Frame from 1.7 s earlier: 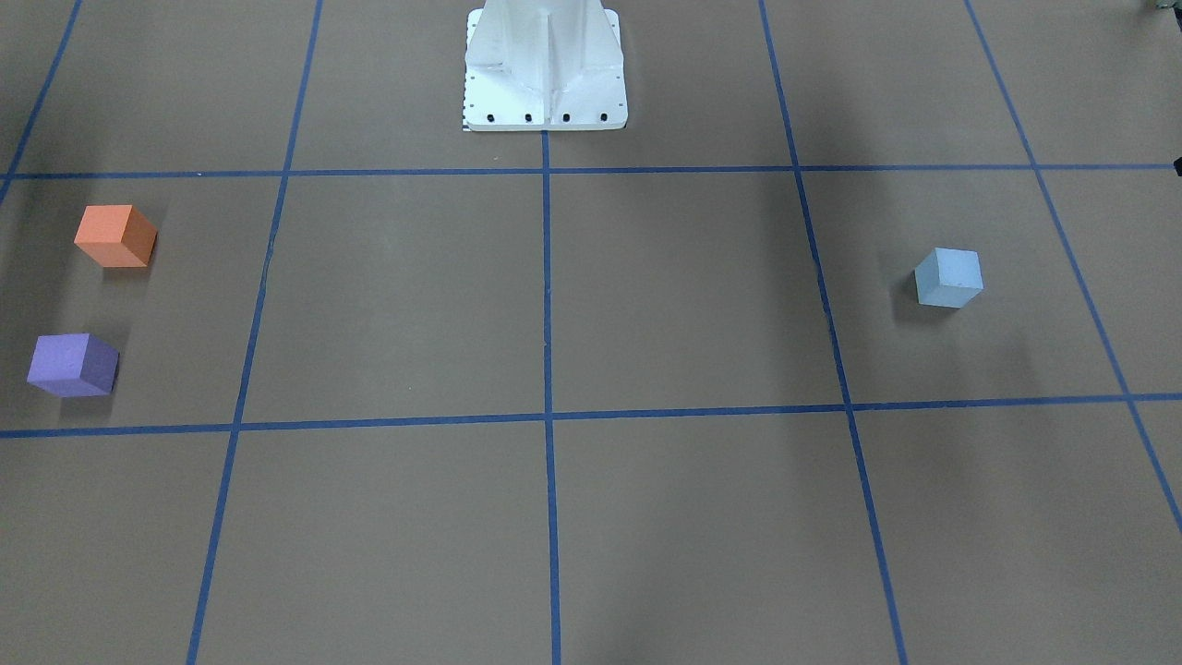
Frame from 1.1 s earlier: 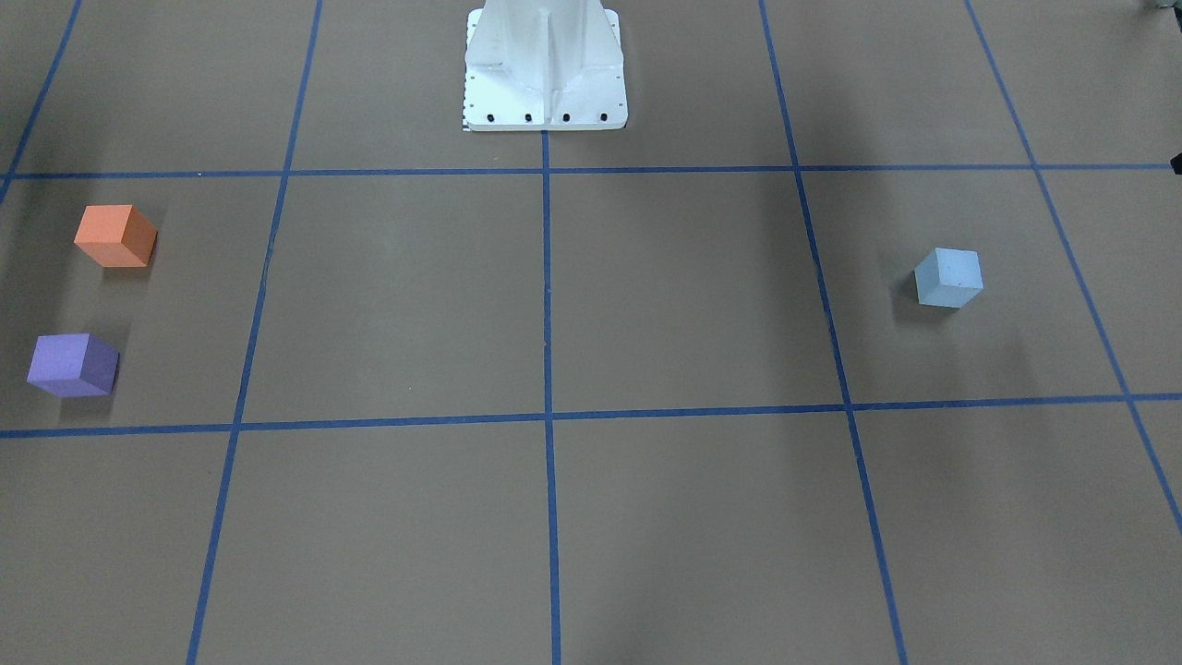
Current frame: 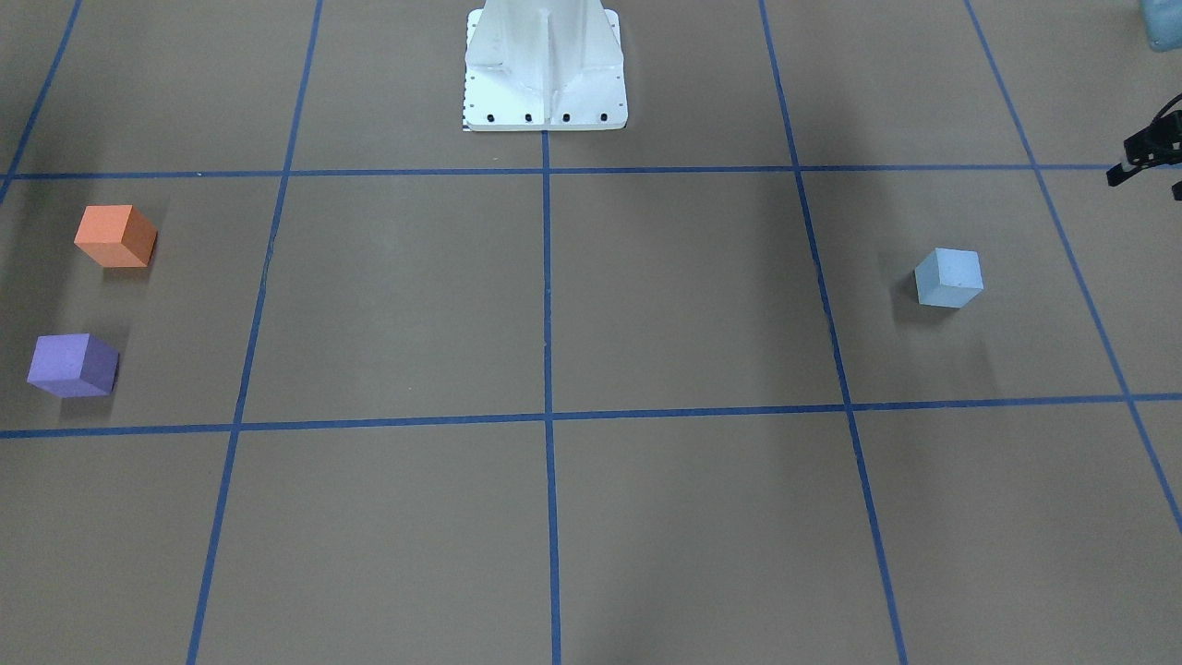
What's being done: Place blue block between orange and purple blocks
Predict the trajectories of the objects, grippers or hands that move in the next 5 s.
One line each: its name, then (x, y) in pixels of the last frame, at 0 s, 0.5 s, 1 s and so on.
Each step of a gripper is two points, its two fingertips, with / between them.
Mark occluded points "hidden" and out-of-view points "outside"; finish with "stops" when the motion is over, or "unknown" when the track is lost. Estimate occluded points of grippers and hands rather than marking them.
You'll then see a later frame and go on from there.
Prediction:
light blue block: (947, 277) (947, 277) (947, 277) (947, 277) (947, 277) (946, 277) (881, 277) (816, 277) (751, 277) (602, 278) (491, 278)
robot's left gripper: (1172, 195)/(1110, 182) (1046, 247)/(982, 228) (997, 256)/(934, 240) (993, 263)/(931, 252) (986, 277)/(925, 269) (983, 289)/(924, 281) (970, 285)/(916, 280) (938, 278)/(900, 274) (771, 283)/(732, 280) (551, 293)/(509, 292) (434, 277)/(393, 277)

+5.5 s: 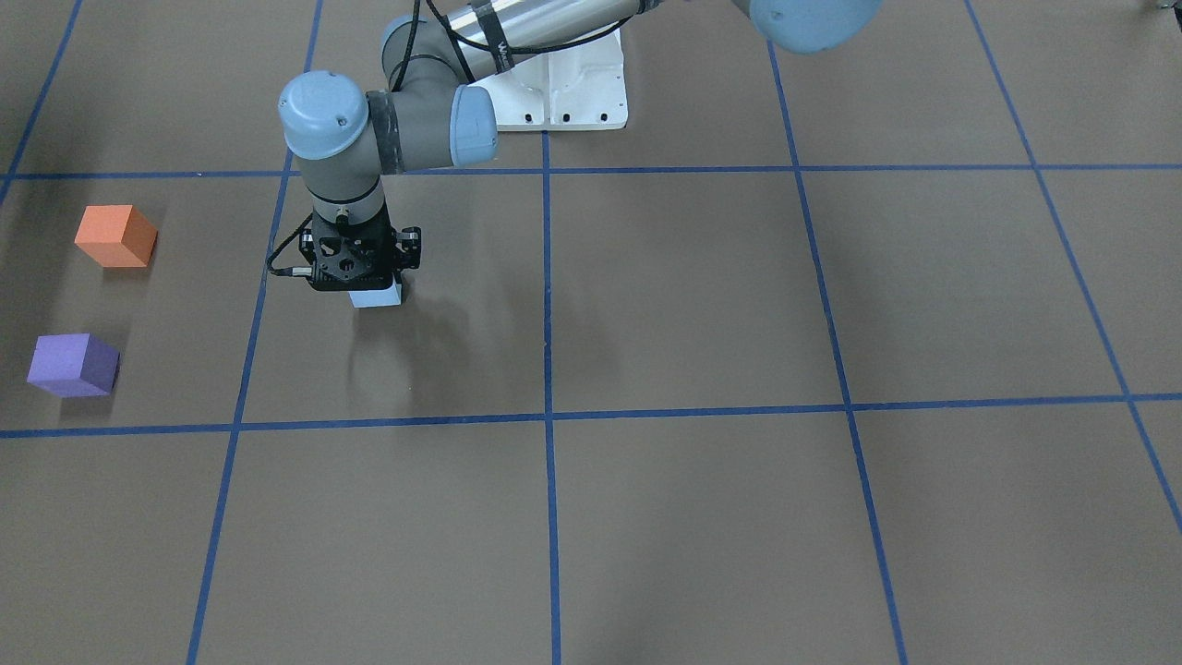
robot's left gripper: (398, 279)/(352, 279) (397, 269)/(329, 272) (464, 228)/(389, 232) (676, 239)/(606, 239) (758, 262)/(691, 262) (766, 271)/(701, 273) stops
robot's right gripper: outside outside outside (143, 290)/(81, 298) (339, 282)/(277, 285) (391, 268)/(329, 271) (394, 267)/(330, 272) (399, 264)/(336, 272) (402, 271)/(341, 283) (406, 279)/(349, 291) (395, 284)/(355, 292)

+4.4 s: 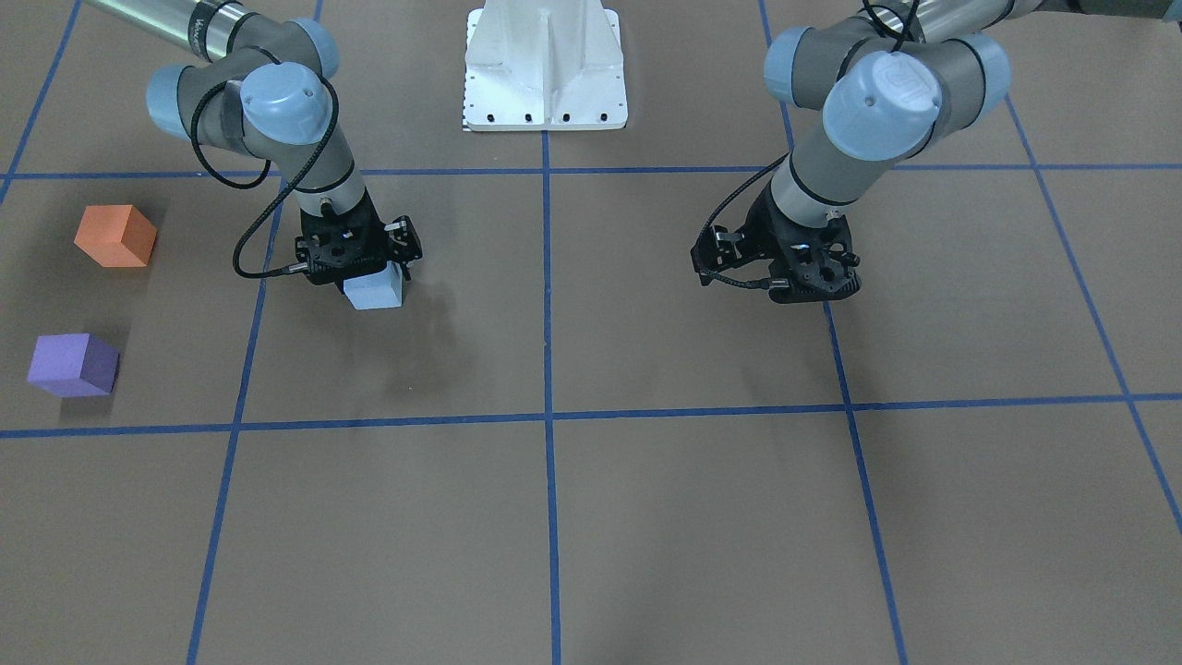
light blue block: (373, 279) (353, 276) (324, 274) (176, 277) (87, 282) (82, 291) (77, 300) (80, 302) (86, 299) stops
robot's left gripper: (770, 275)/(705, 279) (768, 274)/(704, 277) (767, 273)/(702, 275) (754, 255)/(688, 255) (749, 243)/(683, 240) stops
robot's right gripper: (406, 278)/(348, 290) (399, 284)/(357, 292) (352, 271)/(310, 279) (211, 265)/(167, 268) (97, 281)/(53, 284) (91, 292)/(47, 294) (100, 307)/(56, 309) (114, 303)/(71, 306) (120, 301)/(76, 304) (121, 301)/(75, 305) (126, 296)/(59, 302)

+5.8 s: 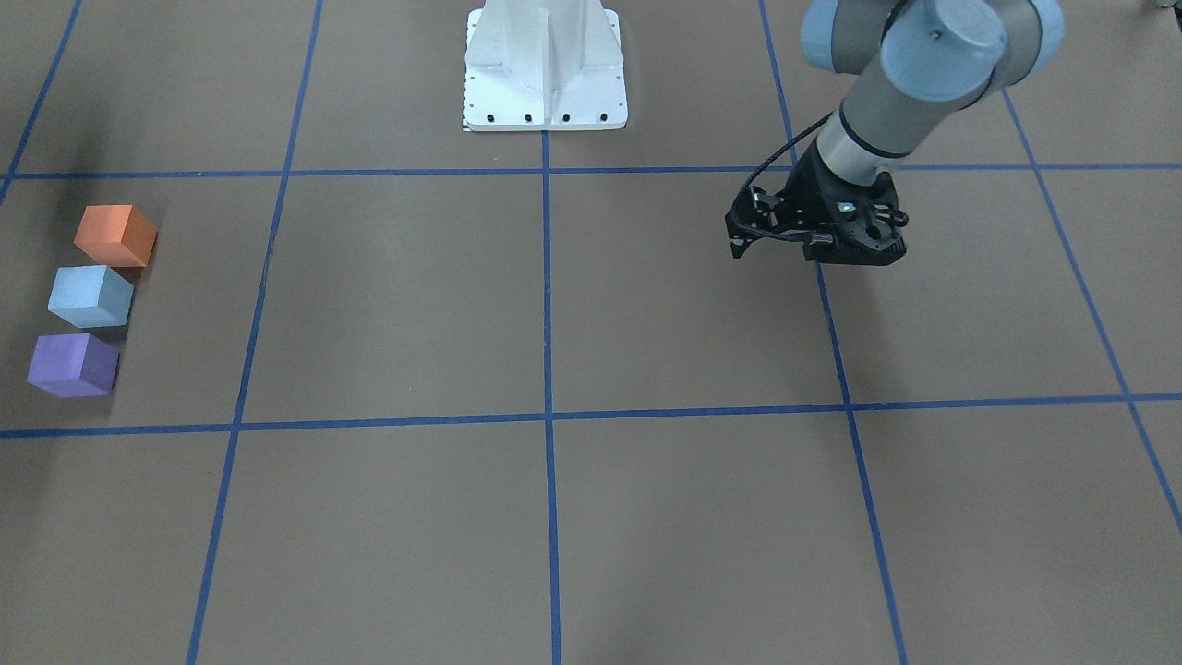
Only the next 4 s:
robot's left gripper: (804, 256)/(737, 253) (1033, 288)/(962, 274) outside/(1166, 269) outside outside outside stops

